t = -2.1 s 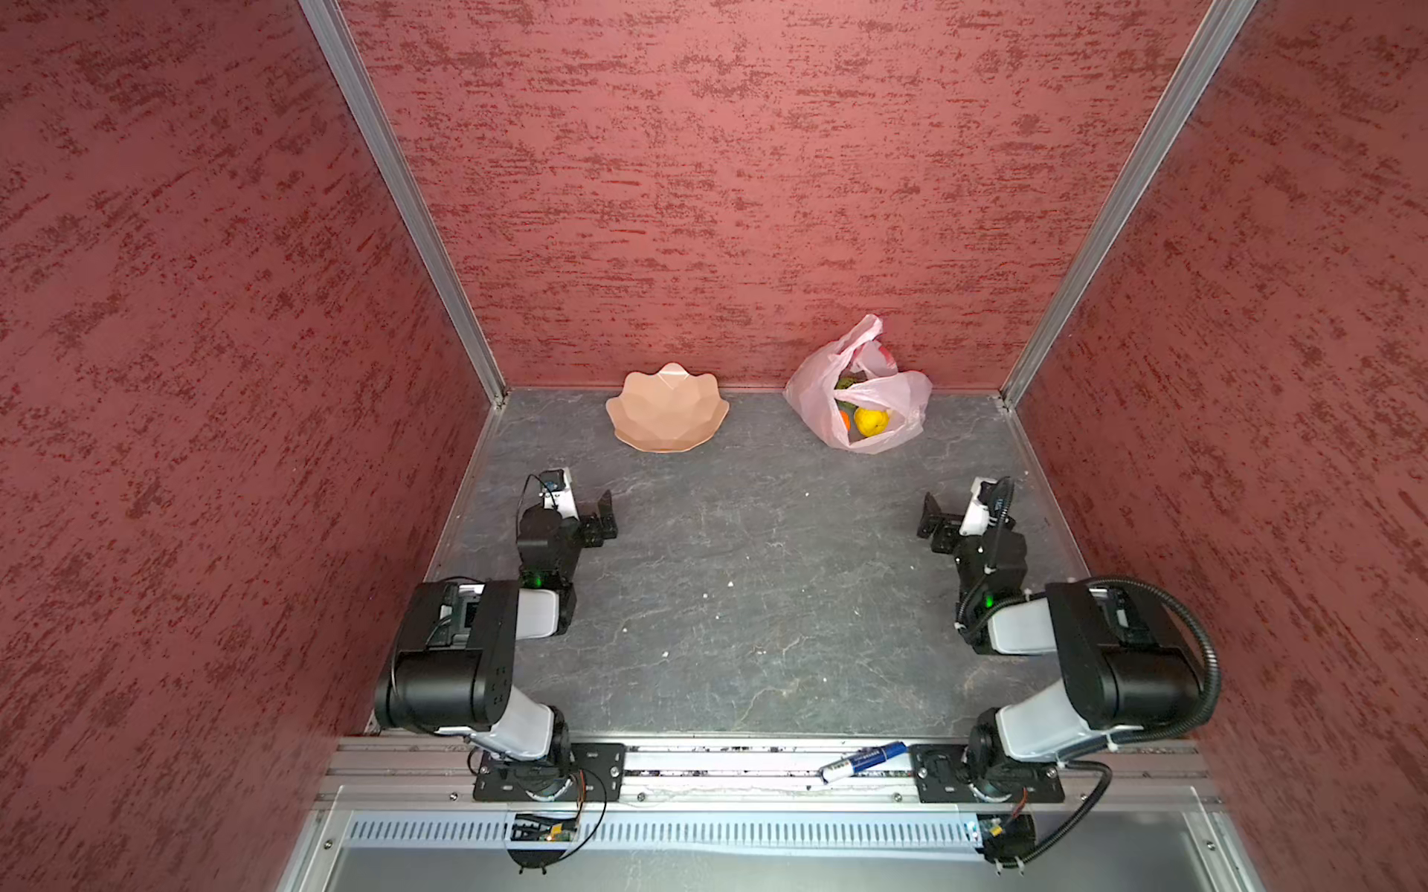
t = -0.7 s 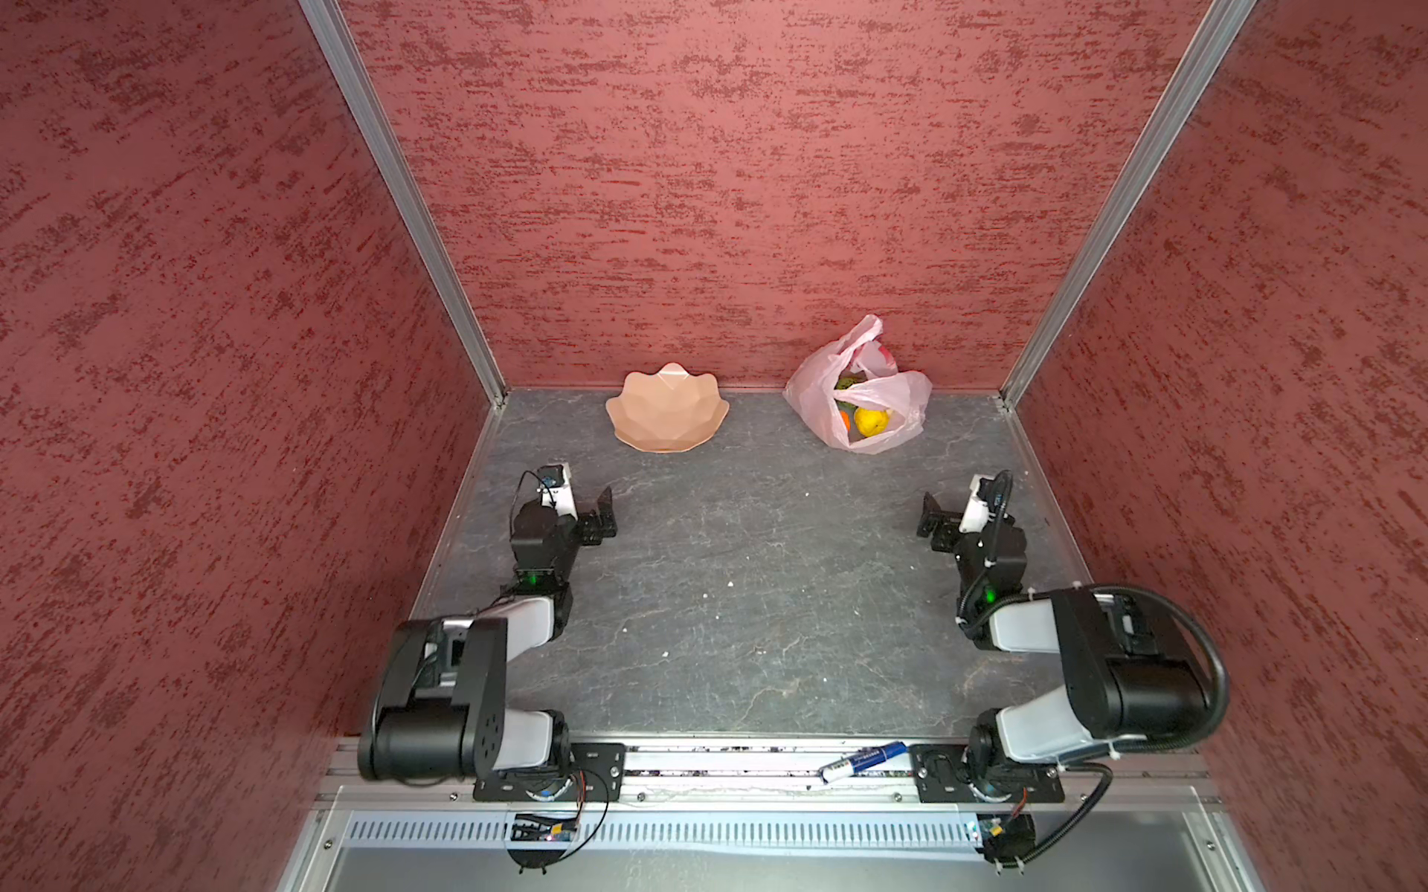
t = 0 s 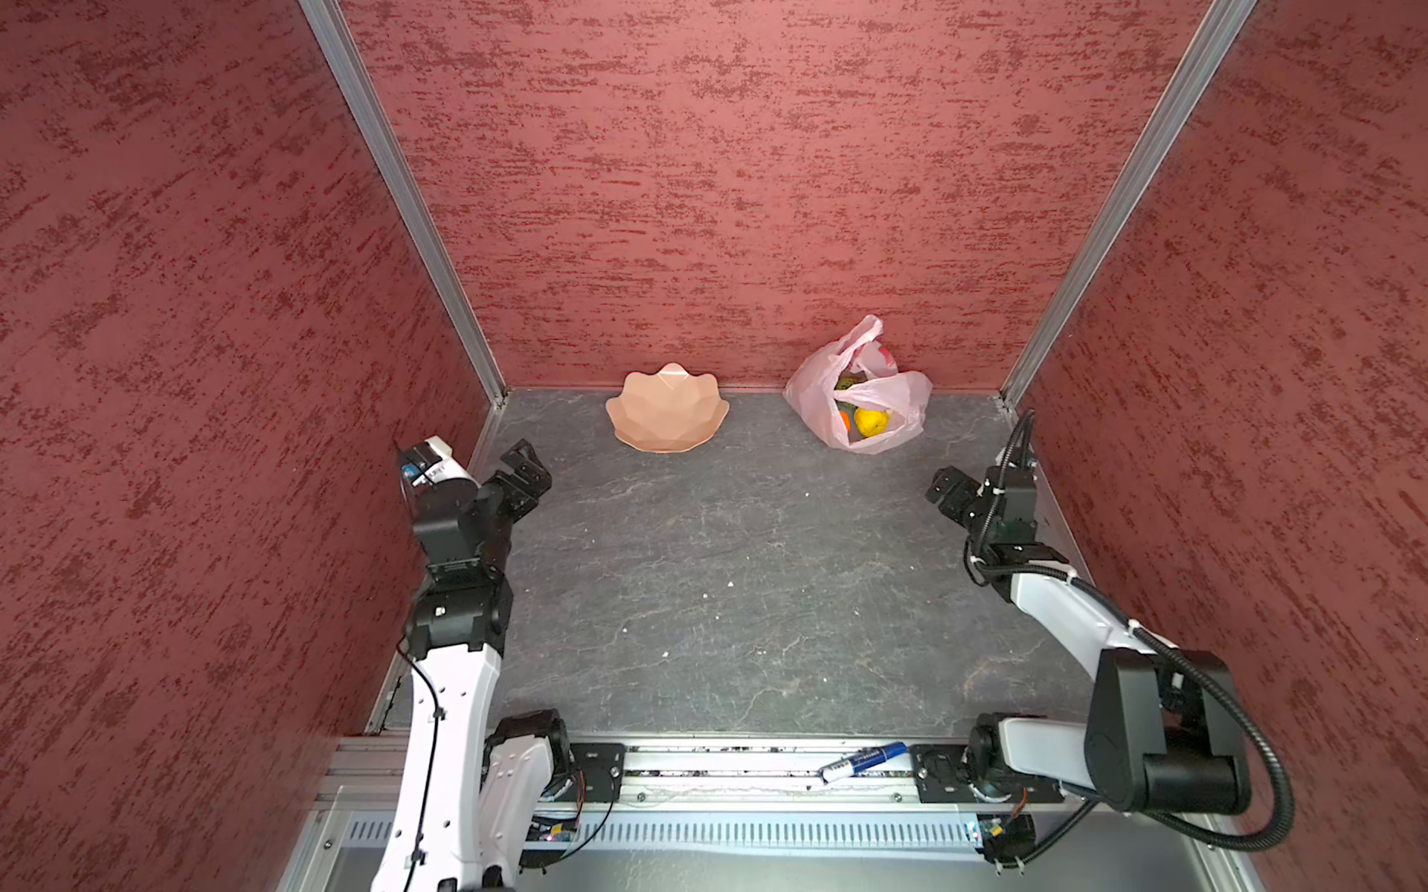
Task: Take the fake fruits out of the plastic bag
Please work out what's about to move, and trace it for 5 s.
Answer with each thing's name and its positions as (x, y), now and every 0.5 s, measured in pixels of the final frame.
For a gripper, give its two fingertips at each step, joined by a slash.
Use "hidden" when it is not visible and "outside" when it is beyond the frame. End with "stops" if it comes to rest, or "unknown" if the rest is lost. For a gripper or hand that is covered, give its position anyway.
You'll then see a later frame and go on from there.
peach scalloped bowl: (667, 410) (667, 410) (667, 410) (667, 410) (667, 410) (665, 410) (664, 423) (677, 443) (745, 487) (822, 532) (886, 563)
robot's left gripper: (478, 481)/(527, 444) (551, 479)/(605, 456) (553, 483)/(612, 463) (561, 493)/(619, 478) (565, 488)/(622, 474) (566, 489)/(623, 476) (566, 488)/(623, 476) (563, 487)/(621, 475) (582, 488)/(639, 479) (643, 481)/(702, 482) (666, 470)/(725, 474)
robot's right gripper: (935, 472)/(979, 499) (829, 437)/(866, 454) (745, 435)/(772, 449) (704, 428)/(725, 442) (698, 427)/(711, 436) (702, 433)/(708, 438) (705, 438)/(706, 439) (723, 459)/(724, 460) (781, 501)/(782, 501) (885, 562)/(886, 563) (936, 603)/(937, 603)

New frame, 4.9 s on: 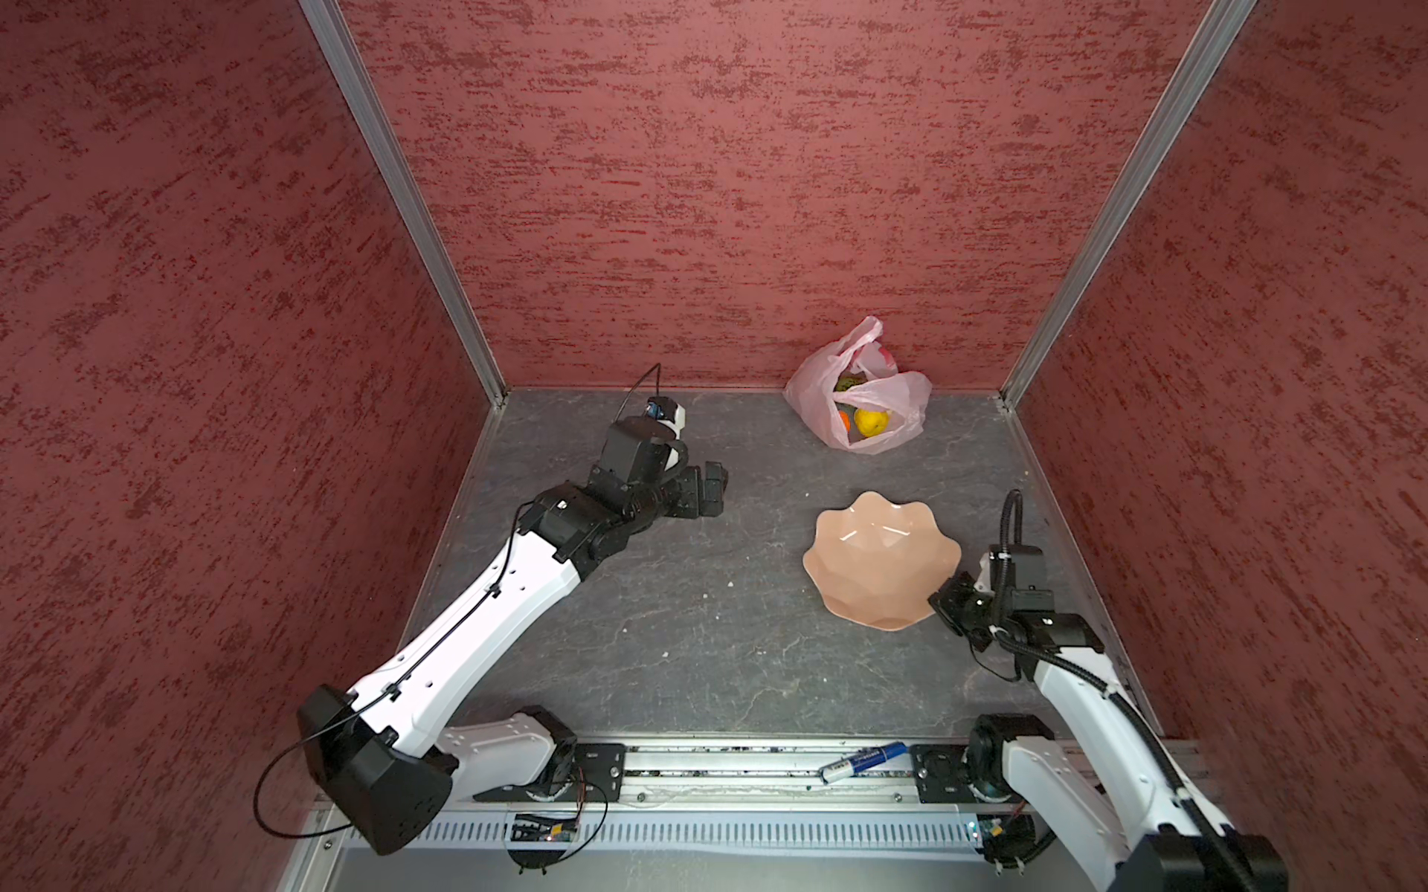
pink plastic bag: (857, 395) (857, 395) (857, 395) (857, 395) (857, 395) (857, 395) (858, 395) (850, 403) (793, 443) (737, 484) (697, 520)
fake orange: (848, 419) (848, 419) (848, 419) (848, 419) (848, 419) (848, 419) (848, 419) (836, 428) (778, 469) (720, 510) (683, 544)
yellow fake lemon: (870, 419) (870, 419) (870, 419) (870, 419) (870, 419) (870, 419) (870, 419) (859, 427) (805, 464) (751, 502) (719, 532)
green fake fruit: (850, 384) (850, 384) (850, 384) (850, 384) (850, 384) (850, 384) (850, 384) (839, 394) (782, 436) (726, 479) (692, 504)
red fake fruit: hidden hidden hidden hidden hidden hidden hidden (818, 404) (758, 450) (699, 496) (663, 524)
robot's left gripper: (666, 471)/(725, 475) (673, 466)/(731, 470) (695, 445)/(752, 452) (716, 428)/(772, 439) (770, 406)/(819, 419) (806, 370)/(851, 386) (821, 357)/(852, 368) (813, 365)/(814, 365) (756, 388)/(757, 388) (669, 448)/(669, 448) (628, 550)/(629, 550)
robot's right gripper: (929, 598)/(929, 599) (943, 614)/(944, 615) (941, 618)/(948, 627) (945, 602)/(970, 634) (964, 583)/(991, 617) (964, 572)/(992, 604) (961, 568)/(990, 599) (959, 565)/(987, 592) (943, 543)/(968, 563) (899, 521)/(926, 534) (827, 504)/(856, 507)

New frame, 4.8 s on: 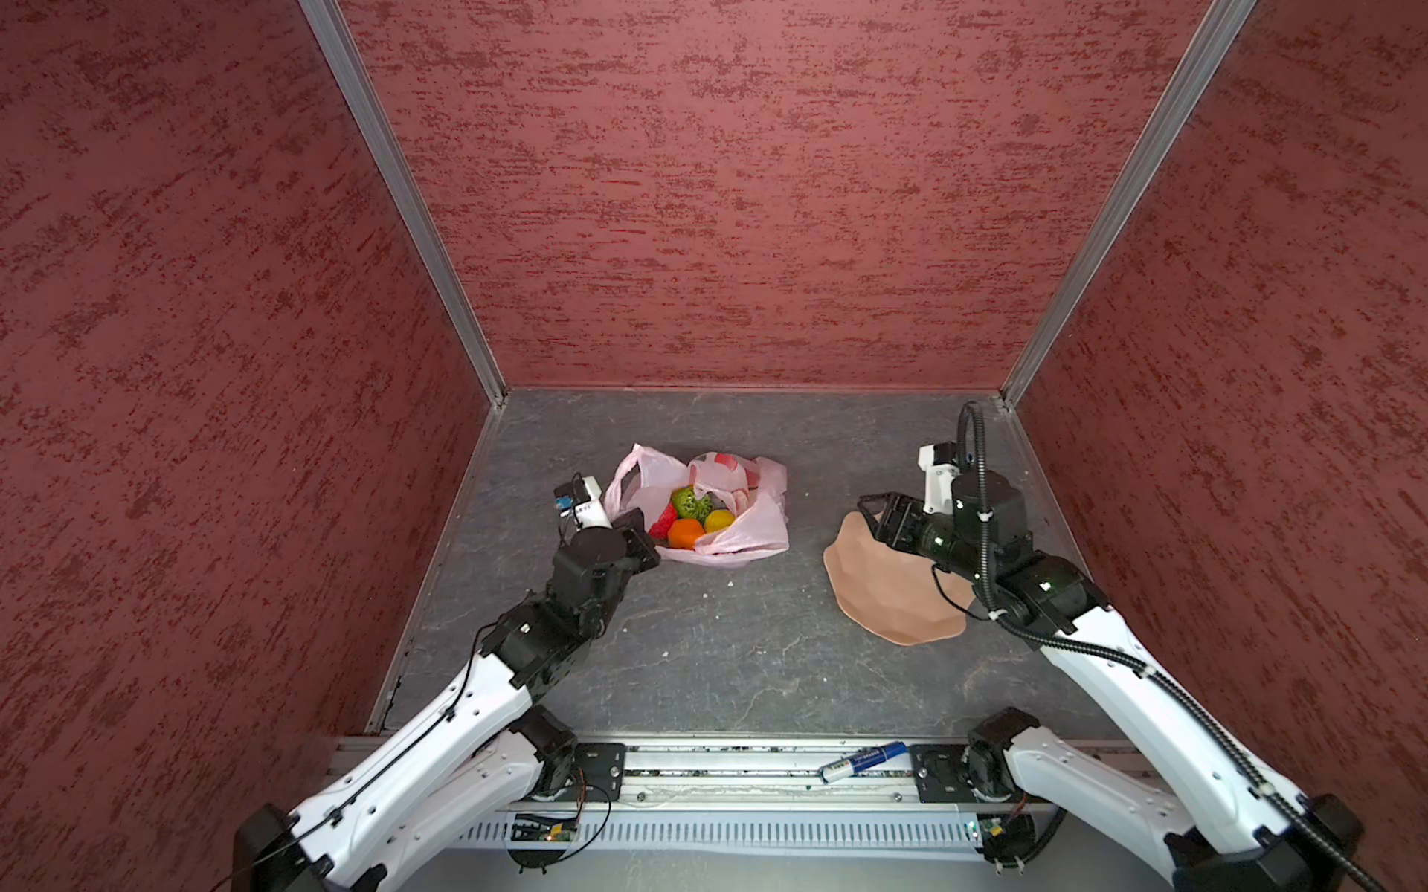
pink plastic bag: (703, 508) (689, 537) (687, 544) (681, 549) (677, 551) (674, 552) (679, 545) (684, 539) (689, 536) (692, 539) (696, 546)
fake orange: (685, 535) (681, 557) stops
yellow fake lemon: (718, 524) (721, 544) (716, 551) stops
green fake fruit: (692, 504) hidden hidden hidden hidden hidden (683, 533) (683, 531) (683, 530) (683, 529) hidden
robot's left gripper: (640, 513)/(641, 512) (615, 579)/(616, 579) (606, 582)/(607, 581) (605, 581)/(606, 581) (605, 584)/(606, 583) (602, 582)/(612, 578) (596, 563)/(633, 556) (590, 530)/(649, 525) (620, 506)/(655, 510) (622, 507)/(623, 507) (590, 549)/(591, 549)
robot's right gripper: (858, 502)/(886, 509) (772, 507)/(807, 500) (728, 530)/(766, 506) (716, 557)/(753, 524) (716, 529)/(754, 498) (731, 505)/(738, 500) (741, 504)/(744, 502) (748, 505)/(749, 505) (752, 510)/(753, 509) (784, 525)/(786, 524) (811, 569)/(814, 568)

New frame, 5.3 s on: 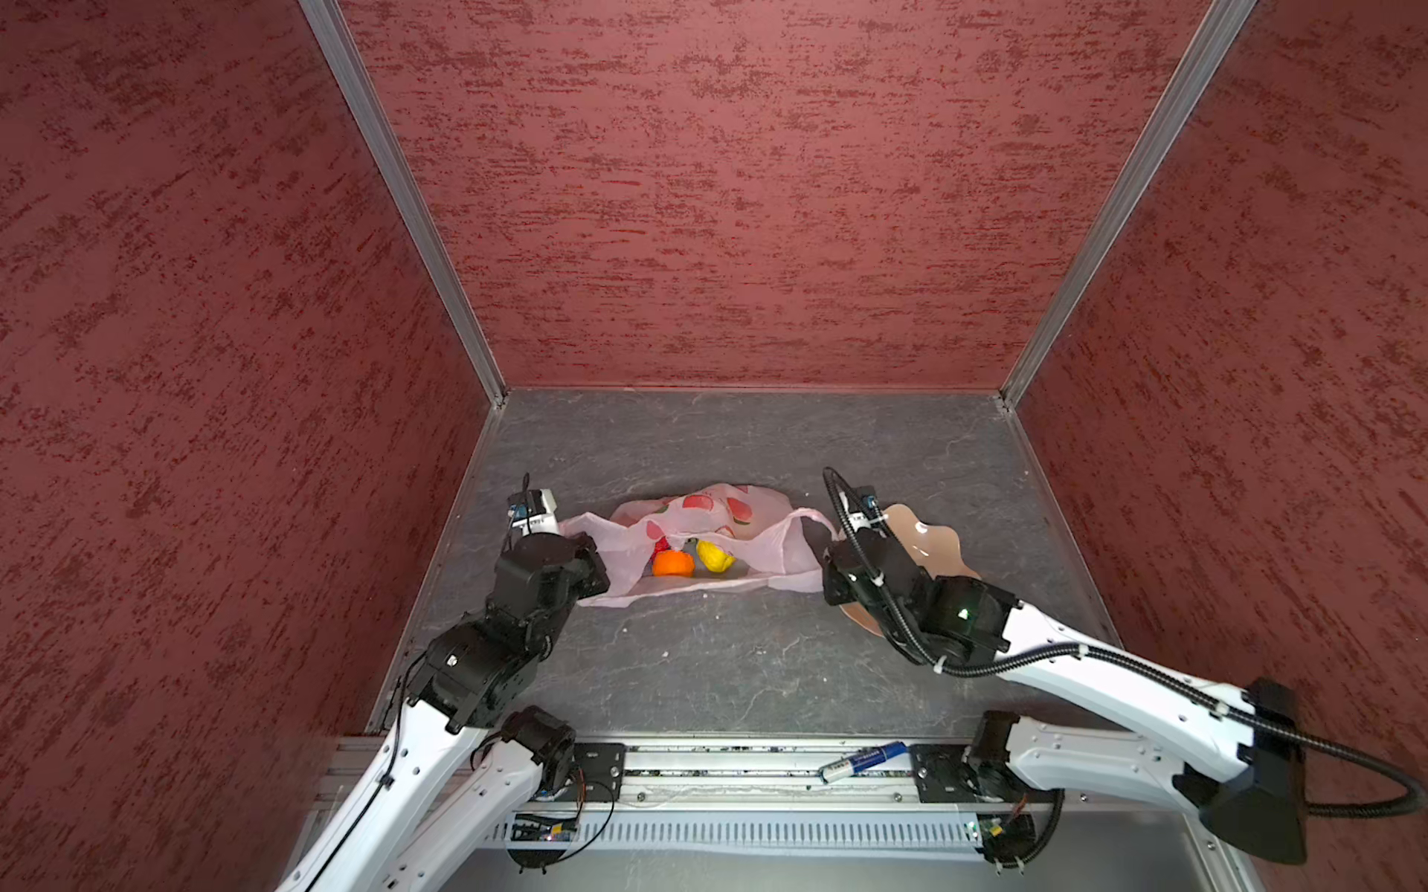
pink plastic bag: (698, 546) (687, 513) (678, 508) (661, 535) (664, 564) (677, 598) (682, 603) (681, 600) stops
fake orange: (674, 566) (681, 542) (682, 547) (665, 573) (663, 617) (661, 632) stops
yellow fake lemon: (714, 555) (716, 537) (714, 540) hidden (696, 610) (691, 623) hidden hidden hidden hidden hidden
green fake fruit: hidden (687, 520) (681, 525) (658, 546) hidden hidden hidden hidden hidden hidden hidden
red fake fruit: (656, 544) hidden hidden hidden hidden (627, 638) hidden hidden hidden hidden hidden
yellow fake banana: hidden (672, 511) (669, 510) (650, 537) (656, 564) hidden hidden hidden hidden hidden hidden
beige fake fruit: hidden (732, 526) (732, 524) (703, 538) (692, 555) hidden hidden hidden hidden hidden hidden
robot's left gripper: (586, 536)/(587, 536) (576, 458)/(576, 457) (582, 445)/(583, 445) (573, 467)/(574, 467) (571, 473)/(572, 473) (582, 574)/(583, 574) (580, 597)/(581, 597) (565, 587)/(567, 584) (554, 561)/(581, 533) (527, 558)/(581, 518) (514, 470)/(577, 441)
robot's right gripper: (830, 546)/(833, 546) (806, 477)/(809, 477) (777, 464)/(777, 463) (761, 487)/(761, 487) (763, 493)/(763, 492) (779, 559)/(780, 559) (787, 557)/(788, 557) (799, 542)/(800, 542) (777, 520)/(780, 520) (764, 516)/(769, 515) (761, 519)/(764, 518)

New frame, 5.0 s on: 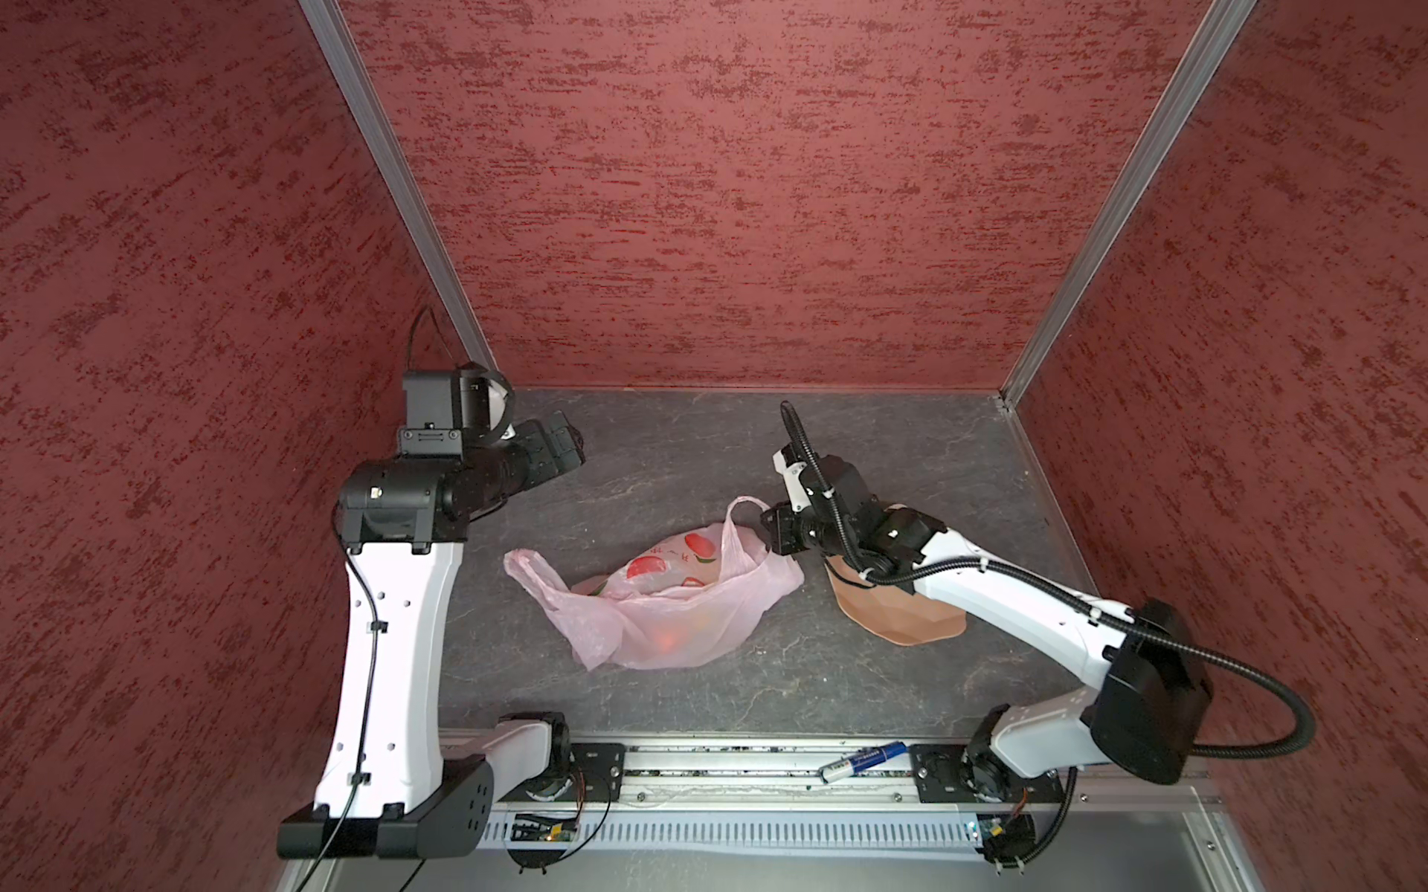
robot's left gripper: (516, 465)/(580, 437) (654, 470)/(710, 483) (674, 540)/(719, 563) (667, 583)/(708, 607) (669, 588)/(700, 605) (666, 557)/(671, 560) (666, 510)/(670, 511) (668, 484)/(672, 485) (672, 488)/(684, 490) (661, 524)/(695, 534) (644, 549)/(689, 572)
robot's right gripper: (762, 518)/(766, 517) (779, 543)/(780, 543) (784, 541)/(785, 541) (784, 541)/(786, 541) (787, 543)/(788, 543) (788, 548)/(789, 548) (778, 546)/(779, 546) (761, 526)/(786, 523) (739, 496)/(762, 487) (751, 520)/(775, 511) (758, 528)/(781, 520)

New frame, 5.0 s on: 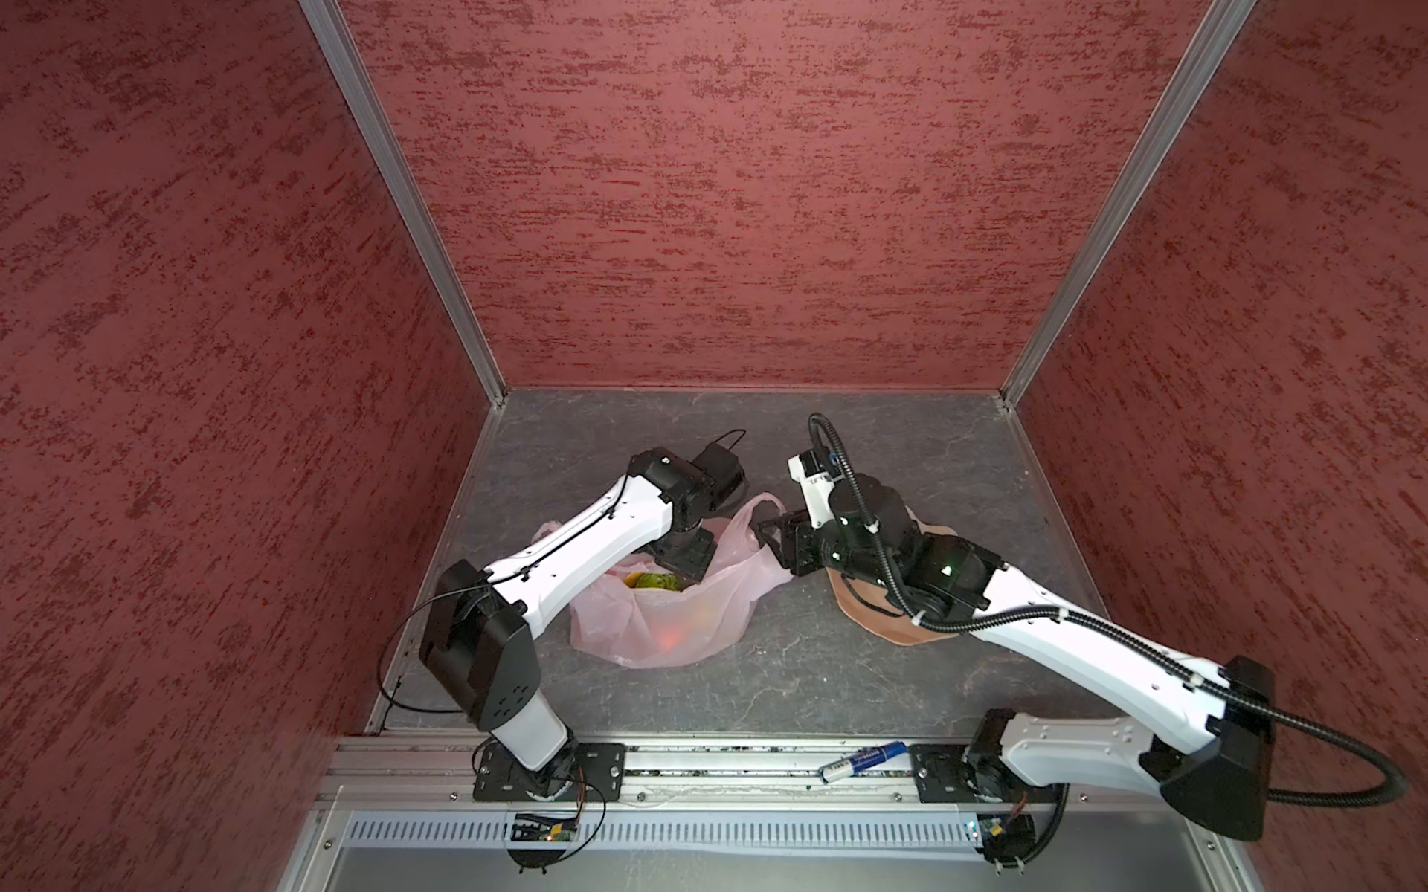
robot's left gripper: (645, 549)/(689, 571) (629, 556)/(675, 587) (623, 549)/(649, 565) (639, 516)/(647, 519) (634, 499)/(642, 499) (632, 489)/(641, 488) (639, 474)/(648, 473) (634, 471)/(659, 468) (592, 479)/(638, 468) (570, 533)/(614, 517) (553, 569)/(597, 548)
robot's right gripper: (758, 528)/(781, 520) (758, 529)/(780, 523) (758, 526)/(777, 520) (726, 554)/(736, 550) (660, 566)/(670, 561) (644, 601)/(652, 596) (660, 690)/(666, 684) (668, 691)/(676, 683) (651, 645)/(667, 633) (575, 647)/(589, 632) (559, 645)/(572, 635)

